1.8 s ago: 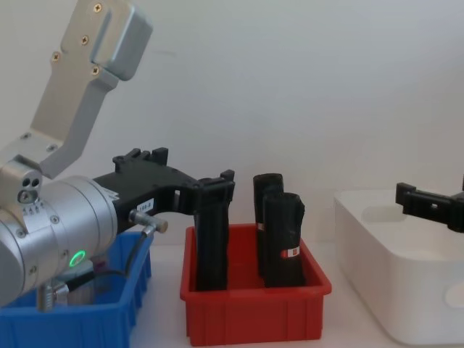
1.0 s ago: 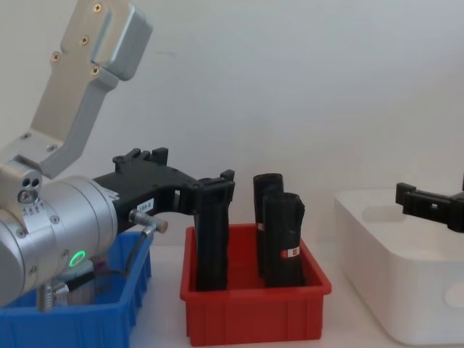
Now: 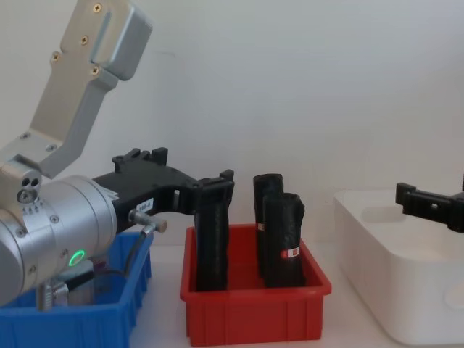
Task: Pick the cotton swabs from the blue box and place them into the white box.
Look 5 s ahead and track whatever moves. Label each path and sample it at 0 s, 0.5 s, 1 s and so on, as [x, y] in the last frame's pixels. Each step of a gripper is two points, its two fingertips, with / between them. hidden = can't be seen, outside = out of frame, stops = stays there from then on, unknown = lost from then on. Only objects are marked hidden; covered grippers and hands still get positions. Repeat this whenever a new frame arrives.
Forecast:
clear swab jar with light blue lid: [73, 288] [73, 288] [73, 288] [73, 288] [73, 288] [73, 288] [74, 284] [75, 279] [75, 274] [97, 237] [128, 204]
left gripper: [228, 185]/[160, 158] [196, 194]/[132, 173] [164, 203]/[104, 188] [141, 218]/[84, 206] [124, 238]/[70, 228] [107, 258]/[55, 249] [102, 258]/[55, 250] [99, 254]/[58, 246] [97, 250]/[61, 242] [120, 210]/[83, 200] [152, 174]/[115, 163]

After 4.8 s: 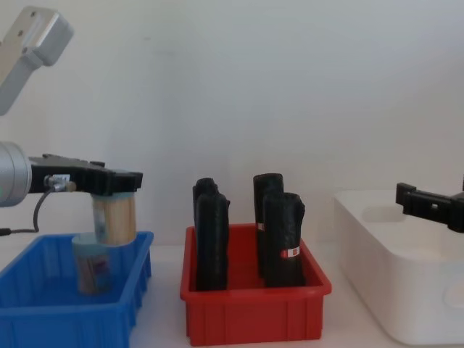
clear swab jar with light blue lid: [114, 210] [150, 196] [186, 182] [223, 168] [225, 168] [228, 167] stops
left gripper: [138, 181]/[99, 170] [174, 164]/[138, 154] [211, 147]/[176, 138] [247, 130]/[214, 123] [250, 129]/[217, 122] [253, 129]/[219, 121] [254, 128]/[220, 121] [254, 128]/[220, 121] [255, 128]/[219, 121] [257, 129]/[216, 120] [259, 129]/[213, 119]
right gripper: [402, 194]/[463, 183] [398, 195]/[461, 182] [393, 195]/[458, 182] [389, 195]/[455, 181] [338, 188]/[399, 167] [286, 182]/[343, 153] [248, 182]/[303, 151] [219, 186]/[273, 156] [202, 188]/[253, 160] [201, 187]/[246, 162] [200, 187]/[240, 165]

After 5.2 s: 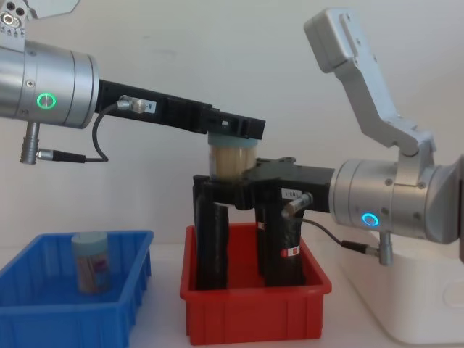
clear swab jar with light blue lid: [232, 168] [288, 149] [361, 138] [433, 148] [462, 178] [463, 246] [454, 285] [448, 287] stops
left gripper: [260, 129]/[212, 118] [260, 129]/[212, 118] [260, 129]/[212, 118] [260, 129]/[212, 118] [260, 129]/[212, 118] [260, 129]/[212, 118] [260, 129]/[212, 118] [259, 131]/[211, 120] [259, 135]/[211, 122] [257, 142]/[208, 127] [251, 161]/[197, 139]
right gripper: [199, 186]/[238, 166] [255, 169]/[297, 153] [326, 156]/[372, 144] [400, 164]/[441, 155] [432, 192]/[463, 184] [428, 215]/[463, 209] [423, 212]/[463, 209] [426, 195]/[463, 190] [432, 175]/[463, 170] [434, 163]/[463, 156] [425, 176]/[463, 168]

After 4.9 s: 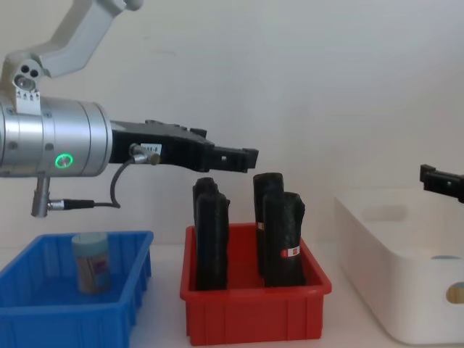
left gripper: [252, 159]/[200, 138] [244, 168]/[186, 145] [236, 177]/[173, 152] [229, 185]/[162, 158] stops
right gripper: [426, 175]/[463, 167] [417, 182]/[463, 173] [409, 189]/[463, 179] [402, 194]/[463, 183] [402, 194]/[463, 183] [395, 202]/[459, 189] [364, 213]/[422, 197] [324, 219]/[374, 202] [291, 227]/[337, 210] [267, 233]/[310, 216] [254, 237]/[292, 220]

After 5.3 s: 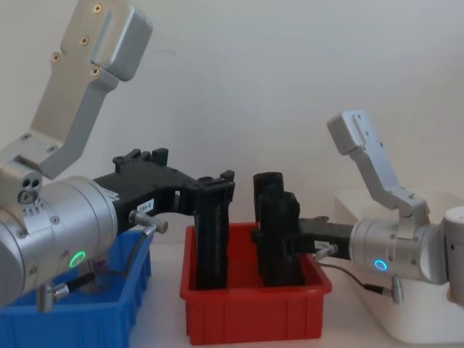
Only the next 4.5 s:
black bag roll with red label: [281, 251] [281, 229] [298, 182] [340, 148] [402, 143] [422, 175] [413, 227] [407, 264] [405, 260] [405, 260]
right gripper: [257, 236]/[286, 221] [260, 214]/[290, 200] [276, 162]/[307, 153] [319, 127]/[352, 120] [380, 120]/[416, 116] [397, 142]/[439, 139] [382, 164]/[433, 160] [369, 171]/[424, 166] stops

